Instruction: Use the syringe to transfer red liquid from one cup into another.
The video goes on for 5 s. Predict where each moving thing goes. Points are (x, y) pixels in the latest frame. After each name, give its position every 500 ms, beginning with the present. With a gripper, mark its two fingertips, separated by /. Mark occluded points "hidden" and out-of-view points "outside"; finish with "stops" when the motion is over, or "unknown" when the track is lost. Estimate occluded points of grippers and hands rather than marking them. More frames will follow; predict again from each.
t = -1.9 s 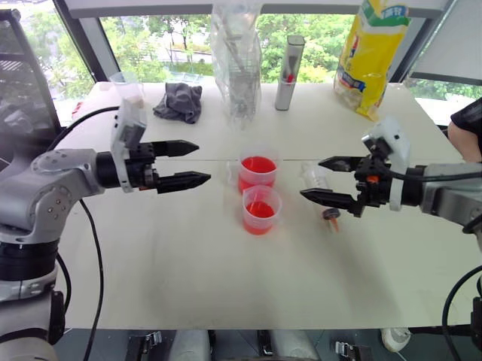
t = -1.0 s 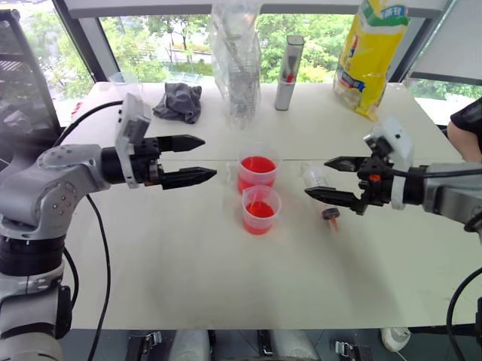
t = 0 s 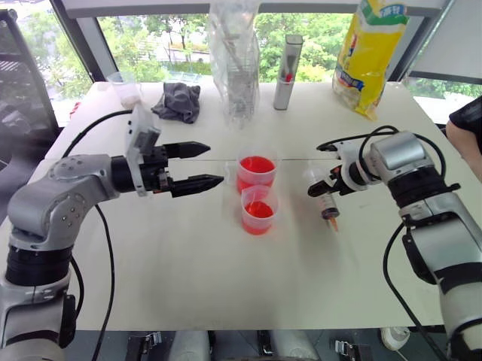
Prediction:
clear plastic syringe: (322, 194) (302, 160) (283, 127) (263, 109) (258, 126) (256, 131) (257, 133) stops
left gripper: (224, 178)/(211, 147) (226, 163)/(212, 133) (227, 148)/(214, 118) (231, 132)/(218, 102) (249, 120)/(235, 90) (263, 121)/(249, 92) (267, 116)/(256, 95) (269, 109)/(261, 97) (272, 105)/(266, 99) (274, 100)/(268, 96) (274, 99)/(268, 94)
right gripper: (307, 193)/(314, 185) (288, 160)/(300, 151) (268, 127)/(287, 117) (248, 108)/(271, 98) (244, 124)/(264, 115) (242, 130)/(262, 121) (243, 131)/(263, 122) (244, 131)/(264, 122) (246, 133)/(266, 124) stops

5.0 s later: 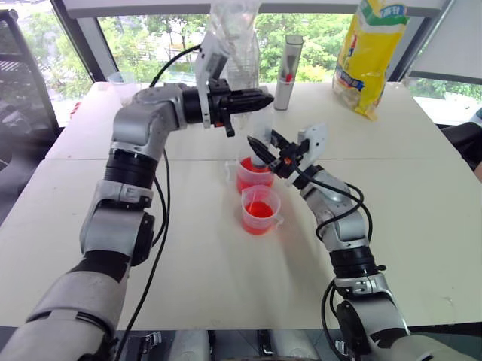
clear plastic syringe: (261, 132) (259, 129) (252, 125) (251, 121) (265, 91) (266, 136) (265, 149) (266, 150) (266, 152) (265, 152) (262, 156)
left gripper: (274, 99)/(268, 94) (278, 102)/(268, 86) (256, 96)/(240, 71) (230, 100)/(213, 76) (224, 97)/(206, 75) (242, 97)/(226, 73) (254, 102)/(241, 76) (269, 108)/(258, 82) (276, 107)/(272, 102) (275, 109)/(271, 103) (273, 114)/(269, 108)
right gripper: (247, 136)/(267, 128) (244, 135)/(264, 127) (237, 134)/(257, 123) (238, 128)/(258, 118) (246, 107)/(273, 93) (249, 146)/(273, 133) (249, 157)/(272, 144) (250, 158)/(273, 145) (252, 160)/(274, 146) (249, 159)/(271, 145) (245, 159)/(268, 145)

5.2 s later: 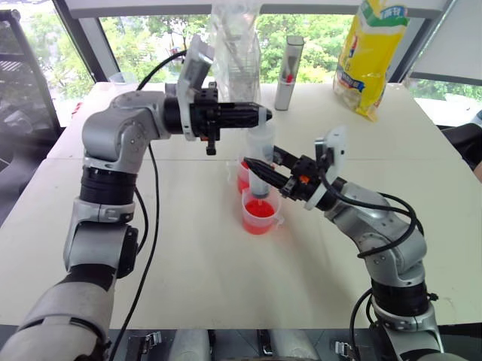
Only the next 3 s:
clear plastic syringe: (261, 158) (260, 159) (261, 156) (271, 122) (292, 150) (313, 178) (330, 202)
left gripper: (273, 116)/(269, 111) (273, 117)/(268, 107) (257, 120)/(248, 93) (211, 126)/(197, 106) (216, 149)/(204, 126) (221, 172)/(210, 146) (224, 195)/(215, 166)
right gripper: (243, 159)/(267, 145) (243, 160)/(267, 146) (243, 157)/(267, 143) (253, 126)/(280, 112) (272, 150)/(291, 138) (290, 174)/(303, 165) (312, 187)/(318, 181)

